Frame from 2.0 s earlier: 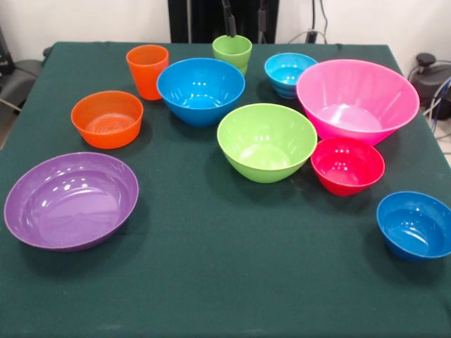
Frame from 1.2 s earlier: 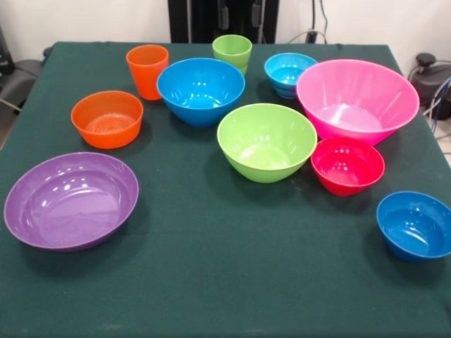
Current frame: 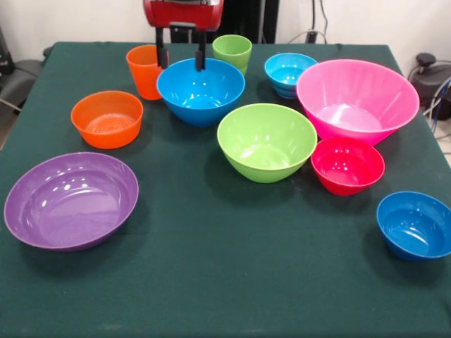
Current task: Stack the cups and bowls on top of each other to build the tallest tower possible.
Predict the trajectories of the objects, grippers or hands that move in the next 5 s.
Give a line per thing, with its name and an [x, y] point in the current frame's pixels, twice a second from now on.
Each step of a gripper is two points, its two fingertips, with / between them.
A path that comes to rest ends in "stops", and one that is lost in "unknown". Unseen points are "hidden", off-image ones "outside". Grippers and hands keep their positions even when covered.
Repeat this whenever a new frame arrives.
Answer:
gripper: [198, 71]/[171, 69] [192, 87]/[164, 85] [187, 90]/[159, 88] [185, 78]/[156, 75] [194, 84]/[166, 81] [205, 96]/[178, 94] [209, 103]/[181, 102] [240, 104]/[211, 103] [250, 113]/[221, 112] [249, 127]/[220, 127] [249, 134]/[219, 133]

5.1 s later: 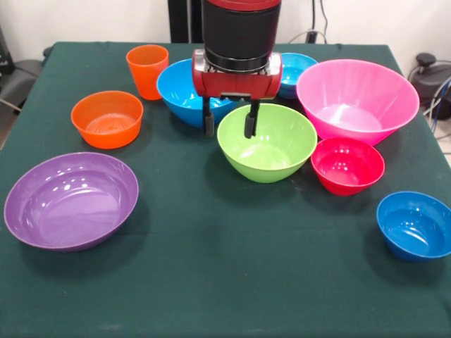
gripper: [247, 137]/[217, 135] [236, 145]/[204, 142] [227, 150]/[196, 146] [231, 182]/[197, 181] [235, 220]/[201, 222] [241, 213]/[206, 216] [258, 184]/[220, 189] [260, 173]/[219, 177] [262, 162]/[220, 165] [276, 109]/[237, 114] [280, 98]/[242, 103]

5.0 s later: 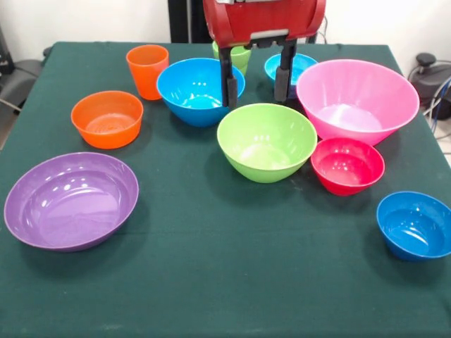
gripper: [280, 97]/[242, 103] [277, 114]/[239, 120] [276, 114]/[238, 120] [271, 113]/[236, 119] [267, 109]/[234, 115] [267, 96]/[235, 102] [267, 85]/[235, 89] [278, 76]/[245, 80] [230, 77]/[196, 79] [216, 78]/[180, 79] [244, 79]/[210, 80]

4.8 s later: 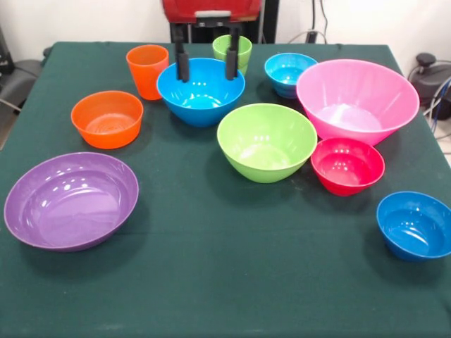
gripper: [226, 78]/[191, 80] [286, 78]/[253, 81] [329, 77]/[297, 80] [327, 74]/[294, 75] [319, 72]/[286, 73] [324, 53]/[292, 53] [329, 39]/[299, 39] [326, 38]/[295, 38] [317, 50]/[287, 49] [319, 66]/[290, 65] [319, 83]/[291, 82]

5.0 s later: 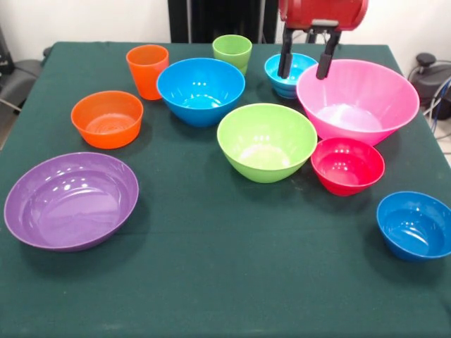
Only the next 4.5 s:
gripper: [320, 79]/[292, 78] [311, 91]/[284, 90] [312, 97]/[287, 94] [326, 91]/[302, 88] [307, 99]/[282, 95] [292, 128]/[267, 124] [291, 137]/[266, 133] [280, 115]/[253, 111] [314, 79]/[286, 75] [327, 76]/[299, 72]

